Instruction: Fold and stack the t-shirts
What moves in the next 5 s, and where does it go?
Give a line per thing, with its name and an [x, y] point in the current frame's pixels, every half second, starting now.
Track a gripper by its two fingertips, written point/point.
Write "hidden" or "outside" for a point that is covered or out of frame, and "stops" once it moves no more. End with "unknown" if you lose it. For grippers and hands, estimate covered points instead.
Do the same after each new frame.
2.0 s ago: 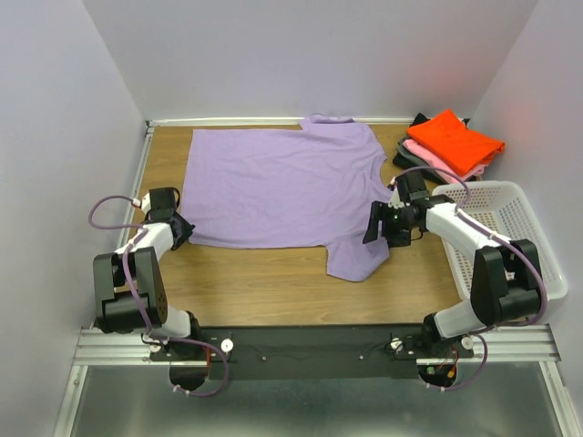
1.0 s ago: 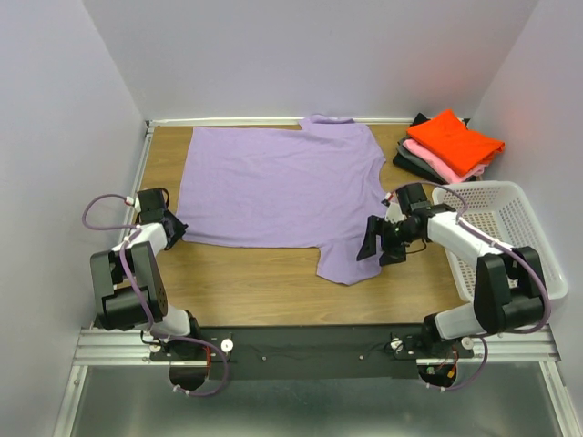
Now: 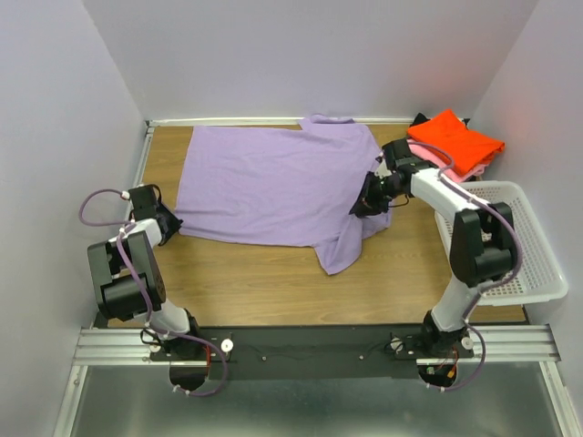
robot's right gripper: [351, 213]/[355, 215] [360, 213]/[372, 220] [364, 231]/[371, 234] [344, 228]/[353, 231] [343, 231]/[352, 234] [342, 228]/[349, 230] [341, 227]/[346, 228] [342, 229]/[345, 230] [348, 237]/[348, 237] [371, 242]/[371, 242] [390, 258]/[390, 258]

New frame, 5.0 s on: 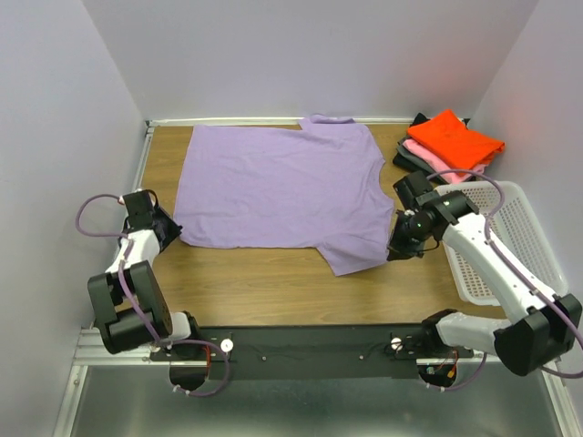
lavender t-shirt: [290, 190] [291, 191] [290, 188] [289, 179] [288, 175] stops
robot's left gripper: [179, 231]/[179, 231] [177, 230]/[177, 230] [178, 212]/[178, 212] [180, 197]/[180, 197] [180, 184]/[180, 184] [183, 186]/[183, 186] [184, 186]/[184, 186] [184, 180]/[184, 180] [178, 180]/[189, 169] [173, 204]/[187, 195] [170, 211]/[183, 204]
robot's right gripper: [390, 258]/[390, 258] [394, 264]/[394, 264] [379, 219]/[379, 219] [380, 177]/[380, 177] [376, 159]/[376, 159] [375, 146]/[375, 146] [378, 137]/[378, 137] [382, 136]/[382, 136] [372, 134]/[387, 143] [377, 184]/[392, 191] [378, 198]/[392, 204]

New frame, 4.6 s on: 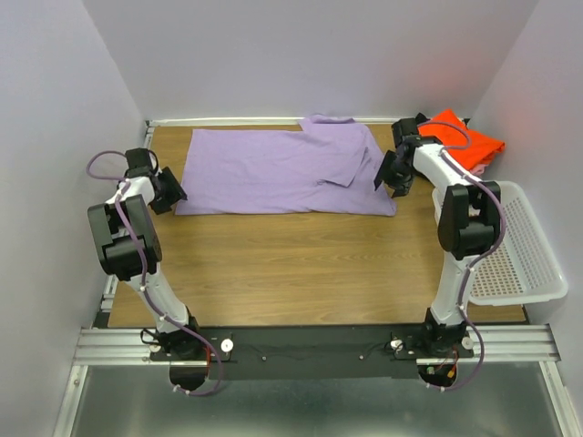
lavender t-shirt: [288, 170] [290, 172] [293, 175] [295, 177] [295, 186] [292, 196] stops
robot's left gripper: [172, 208]/[186, 198] [172, 211]/[183, 205] [180, 209]/[180, 209] [180, 210]/[180, 210] [178, 219]/[178, 219] [158, 230]/[178, 220] [185, 190]/[207, 184] [204, 204]/[224, 199] stops
robot's right gripper: [377, 189]/[392, 196] [379, 198]/[393, 204] [388, 209]/[389, 210] [394, 224]/[394, 224] [399, 229]/[399, 229] [396, 221]/[407, 226] [355, 205]/[365, 208] [347, 213]/[355, 215] [349, 212]/[349, 212] [337, 196]/[337, 196] [323, 182]/[330, 184]

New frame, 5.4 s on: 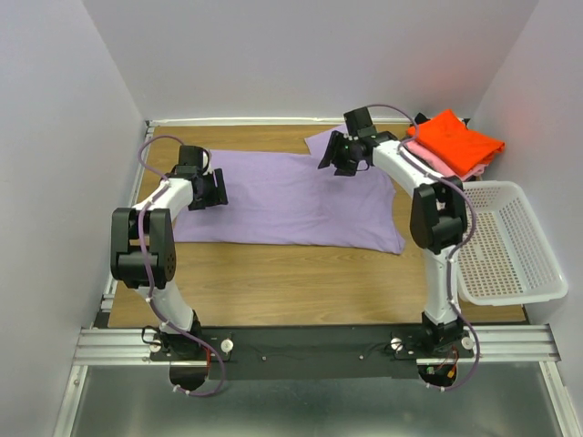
lavender t-shirt: [291, 196] [291, 196] [293, 205] [296, 214] [297, 214] [297, 222] [296, 235] stops
robot's left gripper: [206, 207]/[226, 203] [208, 211]/[227, 207] [205, 219]/[225, 215] [202, 211]/[222, 207] [210, 201]/[229, 197] [205, 209]/[224, 204] [199, 223]/[219, 217] [195, 179]/[214, 174] [196, 181]/[215, 175] [196, 178]/[215, 171] [195, 177]/[214, 170]
robot's right gripper: [319, 168]/[334, 174] [340, 208]/[356, 213] [346, 220]/[362, 225] [348, 227]/[364, 232] [339, 209]/[355, 214] [345, 219]/[360, 224] [346, 233]/[362, 238] [345, 184]/[361, 190] [360, 149]/[373, 154] [355, 155]/[367, 158] [356, 158]/[364, 160]

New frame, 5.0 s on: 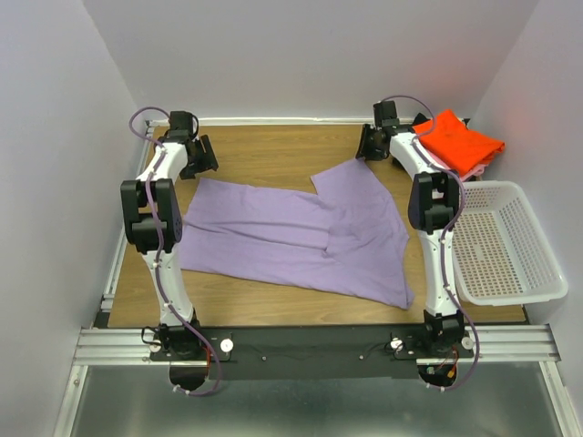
lavender t-shirt: [299, 236] [299, 236] [299, 236] [299, 236] [300, 235] [301, 214] [302, 208] [299, 212] [297, 220] [295, 223] [294, 226]
robot's left gripper: [195, 177]/[214, 170] [193, 181]/[212, 174] [198, 184]/[210, 179] [197, 181]/[207, 177] [203, 178]/[203, 178] [208, 152]/[208, 152] [214, 158]/[214, 158] [205, 162]/[205, 162] [196, 170]/[196, 170] [193, 171]/[193, 171] [194, 190]/[195, 189]
robot's right gripper: [356, 158]/[364, 160] [356, 161]/[356, 161] [356, 162]/[356, 162] [356, 163]/[356, 163] [357, 163]/[357, 163] [374, 133]/[374, 133] [370, 136]/[370, 136] [378, 157]/[378, 157] [381, 187]/[381, 187] [385, 201]/[385, 201] [388, 221]/[388, 221]

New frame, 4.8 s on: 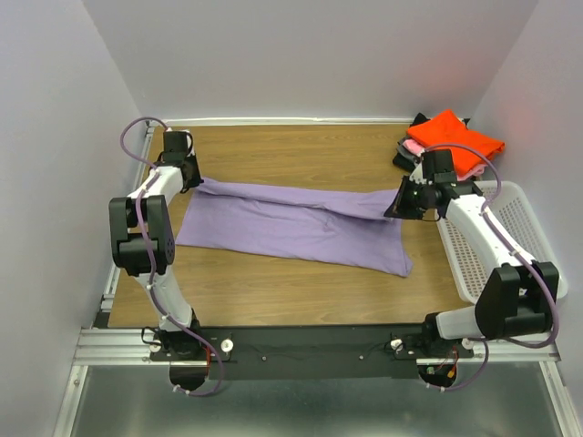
lavender t-shirt: [294, 226] [294, 226] [294, 226] [294, 226] [294, 226] [296, 223] [298, 219] [299, 216] stops
robot's left gripper: [194, 183]/[194, 183] [184, 195]/[201, 191] [186, 180]/[203, 175] [191, 184]/[205, 179] [196, 185]/[204, 182] [201, 182]/[201, 182] [200, 179]/[200, 179] [192, 172]/[204, 166] [185, 173]/[201, 166] [185, 182]/[202, 176] [185, 182]/[202, 176]
robot's right gripper: [386, 214]/[386, 214] [384, 231]/[393, 234] [389, 224]/[399, 229] [393, 201]/[403, 206] [394, 194]/[402, 198] [396, 196]/[396, 196] [406, 192]/[406, 192] [399, 176]/[410, 182] [346, 180]/[358, 184] [345, 189]/[355, 192] [348, 195]/[348, 195]

